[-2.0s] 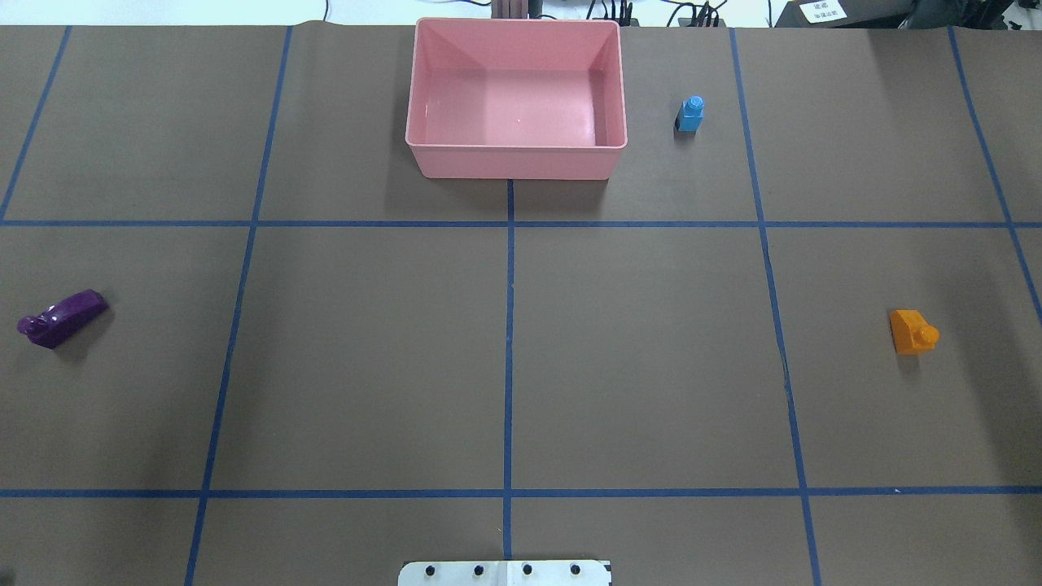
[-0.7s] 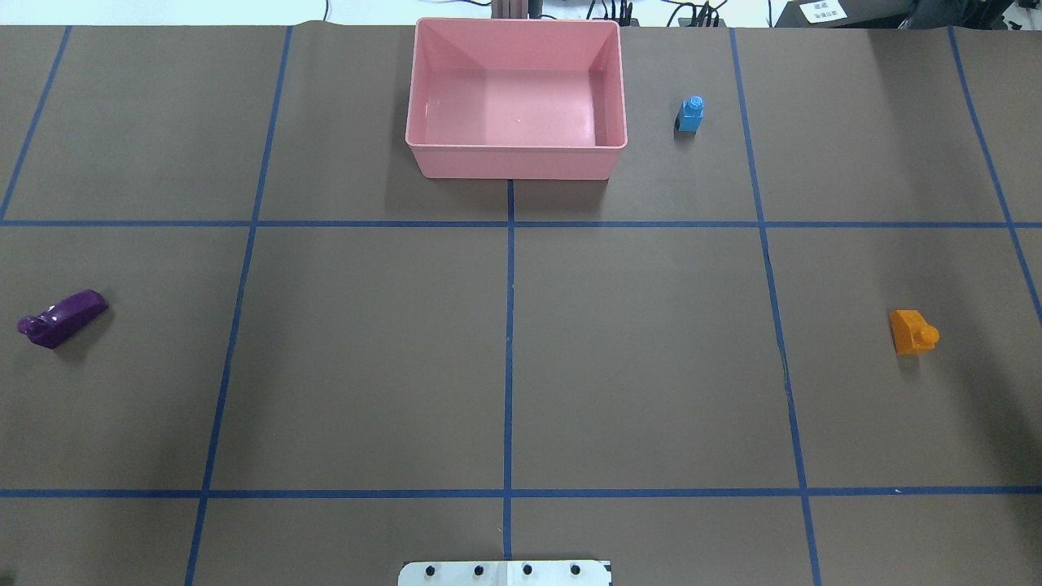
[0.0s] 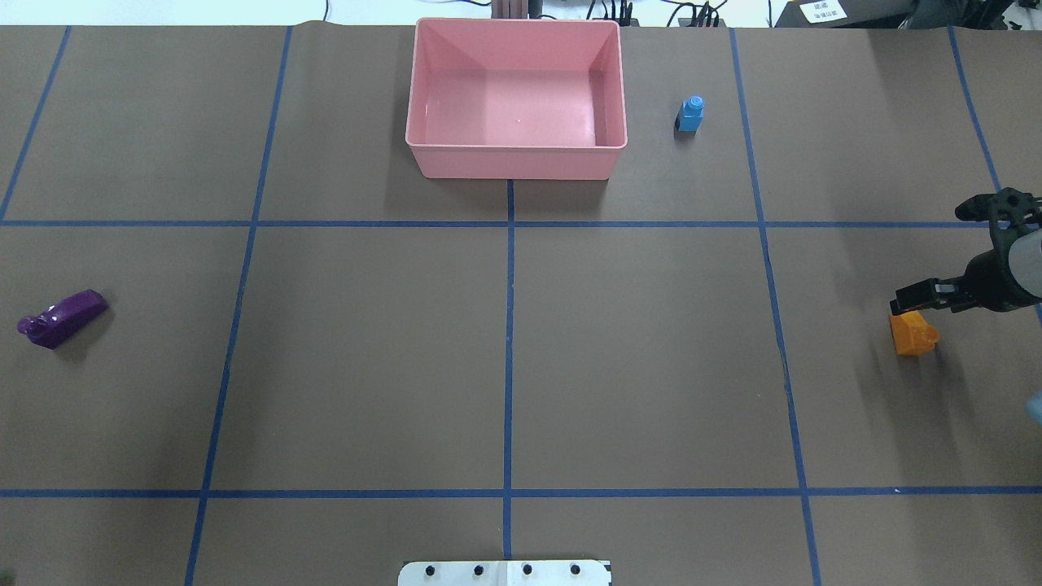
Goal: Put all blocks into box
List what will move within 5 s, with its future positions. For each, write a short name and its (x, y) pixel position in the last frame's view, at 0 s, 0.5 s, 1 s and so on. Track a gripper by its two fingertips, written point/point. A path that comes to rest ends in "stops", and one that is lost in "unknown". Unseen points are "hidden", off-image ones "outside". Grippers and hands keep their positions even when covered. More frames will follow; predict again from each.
orange block: (913, 332) (918, 332) (856, 257) (785, 171) (676, 75) (601, 65) (577, 108) stops
robot's left gripper: outside outside outside outside outside outside outside outside outside/(27, 298) (31, 298)/(53, 344) (54, 316)/(64, 337)
robot's right gripper: (894, 310)/(949, 307) (898, 338)/(939, 336) (890, 319)/(910, 318) (795, 196)/(816, 196) (657, 77)/(679, 80) (582, 48)/(604, 51) (558, 51)/(612, 58) (589, 41)/(649, 51) (713, 74)/(775, 79) (791, 108)/(853, 109) (795, 111)/(858, 112)

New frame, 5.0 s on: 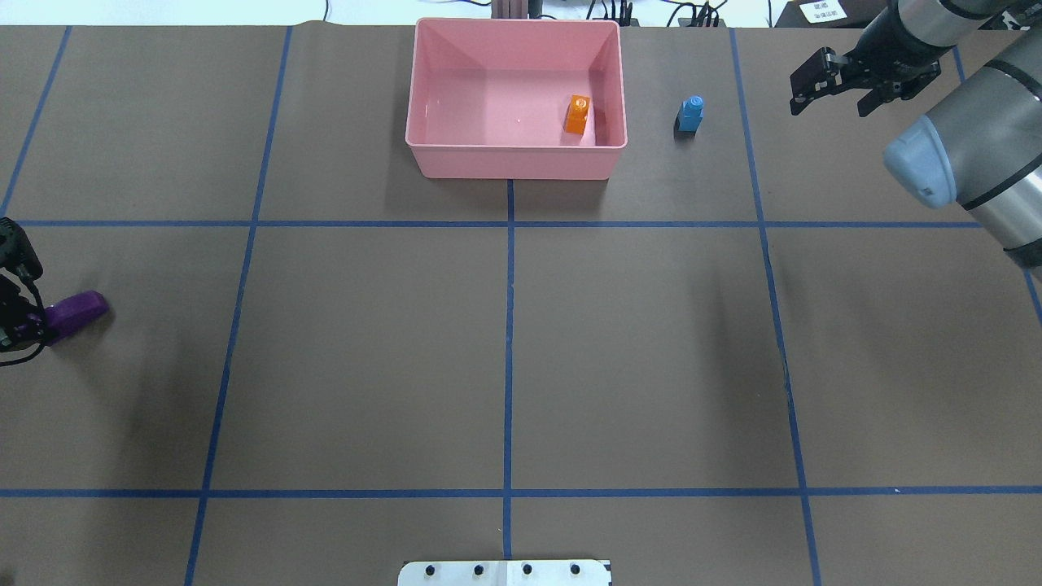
purple block: (65, 317) (78, 297) (162, 188) (322, 86) hidden hidden hidden (464, 133) stops
small blue block: (690, 114) (690, 114) (690, 114) (690, 114) (690, 114) (690, 114) (690, 114) (690, 114) (690, 114) (690, 113) (689, 82)
robot's left gripper: (55, 317)/(64, 337) (59, 300)/(70, 314) (155, 207)/(175, 210) (318, 94)/(341, 94) (425, 98)/(447, 99) (448, 111)/(470, 112) (445, 112)/(468, 113) (427, 106)/(485, 109) (431, 107)/(490, 110) (434, 109)/(493, 113) (437, 112)/(496, 116)
robot's right gripper: (795, 111)/(857, 112) (796, 112)/(858, 113) (796, 116)/(857, 117) (787, 120)/(847, 120) (783, 118)/(842, 118) (781, 118)/(840, 119) (778, 120)/(838, 120) (775, 119)/(835, 119) (724, 95)/(779, 93) (671, 91)/(724, 92) (669, 110)/(712, 110)

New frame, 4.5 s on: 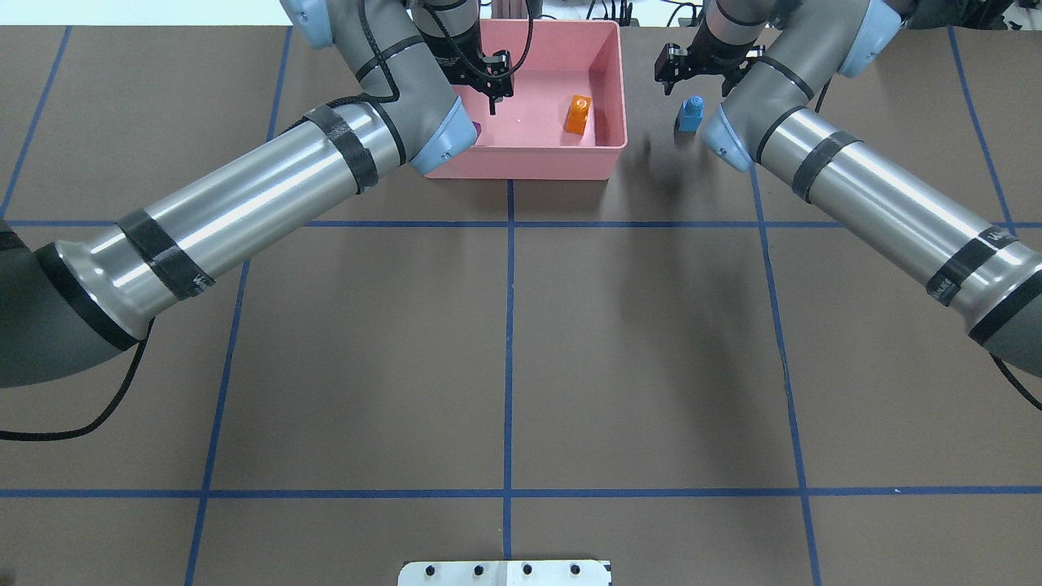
small blue block: (690, 114) (689, 83) (687, 52) (686, 21) hidden (526, 83) (509, 126) (507, 135) stops
robot's left gripper: (434, 109)/(493, 112) (437, 112)/(496, 116) (439, 113)/(497, 117) (424, 109)/(481, 115) (314, 68)/(367, 82) (278, 58)/(330, 74) (278, 60)/(330, 75) (275, 62)/(326, 78) (181, 138)/(234, 153) (72, 250)/(128, 267) (33, 388)/(84, 413)
robot's right gripper: (671, 91)/(724, 92) (669, 110)/(712, 110) (681, 111)/(700, 111) (680, 28)/(701, 32) (589, 14)/(611, 19) (521, 84)/(542, 87) (508, 109)/(533, 112) (499, 93)/(550, 100) (552, 61)/(615, 70) (715, 116)/(783, 118) (918, 236)/(993, 228)

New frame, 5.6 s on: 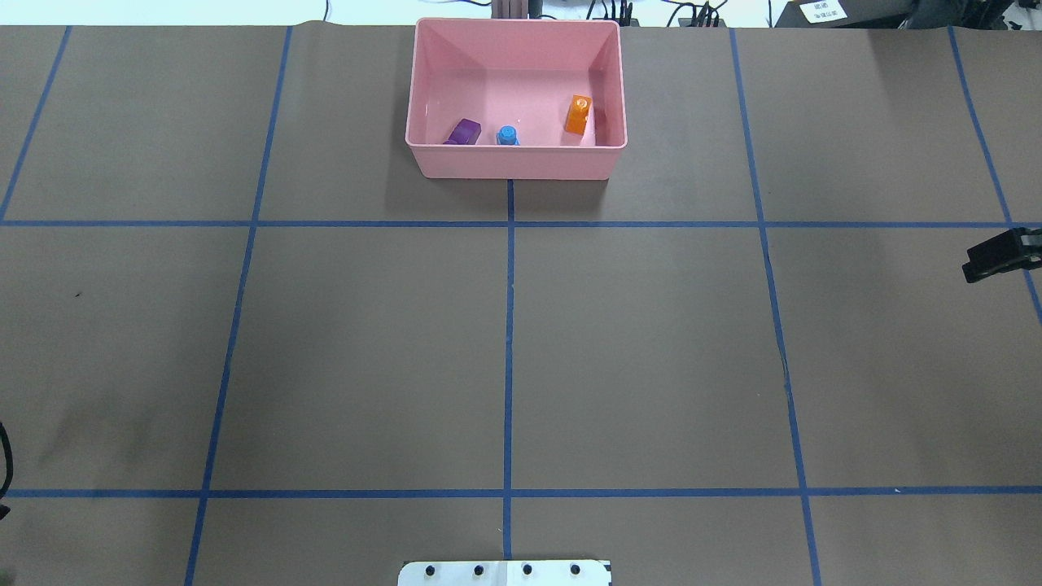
long blue block: hidden hidden hidden hidden hidden (17, 552) (80, 471) (240, 305) (401, 139) hidden hidden
robot's left gripper: outside outside outside outside outside (23, 527)/(40, 541) (163, 364)/(183, 373) (313, 215)/(336, 221) (413, 105)/(436, 111) (453, 37)/(475, 46) (448, 17)/(466, 30)
robot's right gripper: (981, 288)/outside (989, 302)/outside (989, 301)/outside (988, 302)/outside (987, 301)/outside (967, 284)/outside (933, 253)/(1005, 243) (921, 241)/(991, 231) stops

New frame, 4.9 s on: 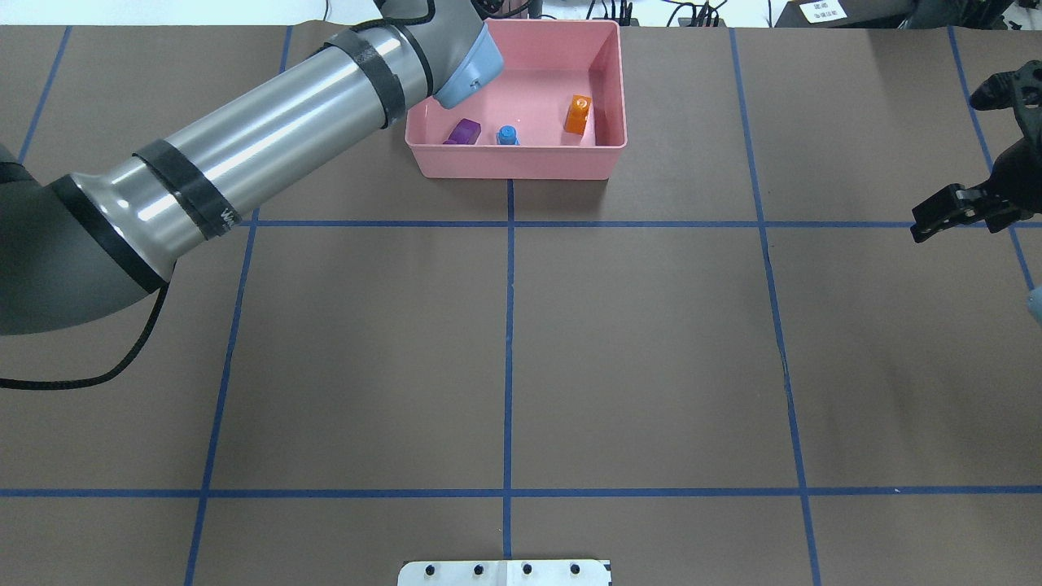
robot's left gripper: (449, 13)/(468, 26) (461, 34)/(489, 56) (459, 21)/(505, 58) (399, 8)/(449, 37) (272, 11)/(317, 39) outside/(221, 33) (163, 11)/(202, 48) stops
robot's right gripper: (917, 236)/(988, 226) (916, 231)/(987, 222) (937, 231)/(1009, 222) outside outside outside outside outside outside outside outside

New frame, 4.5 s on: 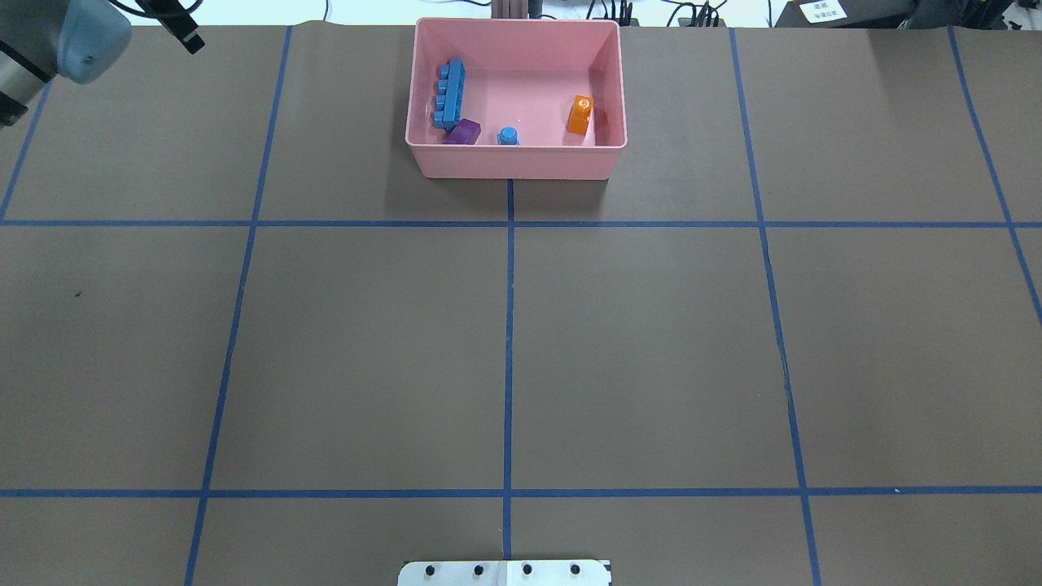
green block: hidden hidden hidden hidden (1037, 122) (901, 73) (716, 46) (609, 62) (562, 86) hidden hidden
robot's left gripper: (165, 16)/(204, 53) (165, 16)/(204, 54) (164, 18)/(203, 55) (155, 31)/(194, 66) (143, 31)/(184, 63) (103, 28)/(155, 49) (100, 30)/(153, 50) (102, 31)/(155, 50) (104, 32)/(158, 51) (112, 38)/(166, 56) (122, 42)/(176, 60)
robot's right gripper: outside outside outside outside outside (899, 55)/(920, 52) (710, 25)/(731, 26) (596, 35)/(615, 41) (562, 68)/(578, 77) (560, 82)/(574, 94) (546, 67)/(583, 98)

